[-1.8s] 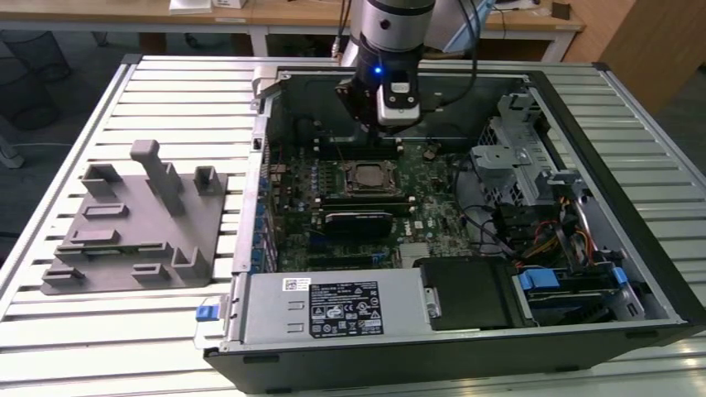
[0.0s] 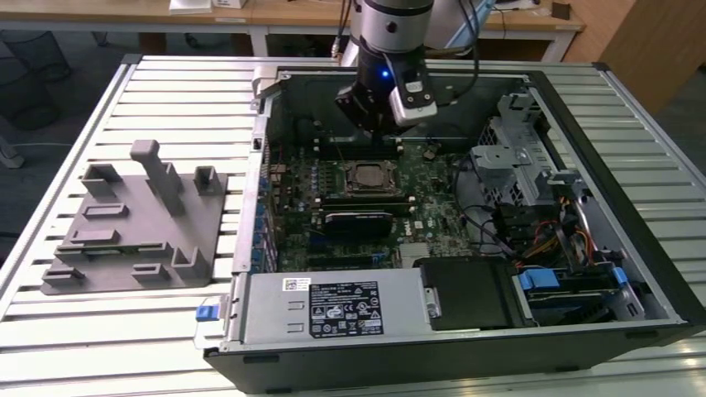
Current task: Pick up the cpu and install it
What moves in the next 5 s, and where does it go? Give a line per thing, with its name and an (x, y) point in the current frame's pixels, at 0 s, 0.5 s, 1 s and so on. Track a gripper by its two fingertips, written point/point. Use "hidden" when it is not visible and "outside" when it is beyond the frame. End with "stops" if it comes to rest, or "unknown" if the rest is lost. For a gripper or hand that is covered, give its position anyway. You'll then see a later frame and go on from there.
gripper: (376, 161)/(375, 161) (375, 162)/(375, 162) (374, 162)/(374, 162) (365, 162)/(365, 162) (356, 163)/(356, 163) (355, 163)/(355, 163) (345, 163)/(344, 163) (335, 164)/(334, 164) (329, 161)/(329, 161) (324, 158)/(324, 158) (323, 154)/(323, 154)

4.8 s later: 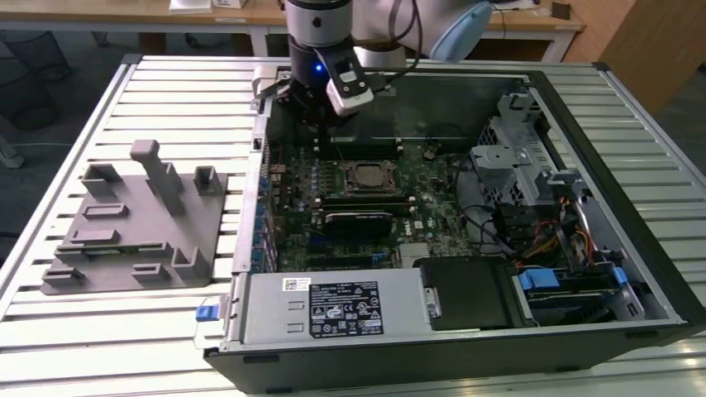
metal CPU socket lever: (338, 151) (338, 151) (345, 149) (354, 150) (364, 154) stops
gripper: (323, 156)/(323, 156) (323, 152)/(323, 152) (335, 150)/(334, 150) (346, 150)/(346, 150) (346, 149)/(345, 149) (346, 150)/(345, 150) (347, 152)/(347, 152) (350, 154)/(350, 154) (353, 155)/(353, 155) stops

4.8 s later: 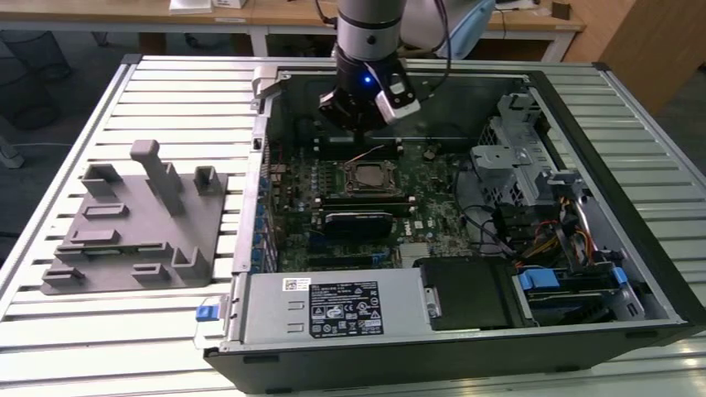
gripper: (357, 156)/(356, 156) (360, 157)/(359, 157) (360, 158)/(359, 158) (362, 159)/(361, 159) (363, 159)/(363, 159) (364, 160)/(364, 160) (366, 160)/(365, 160) (367, 161)/(366, 161) (368, 162)/(368, 162) stops

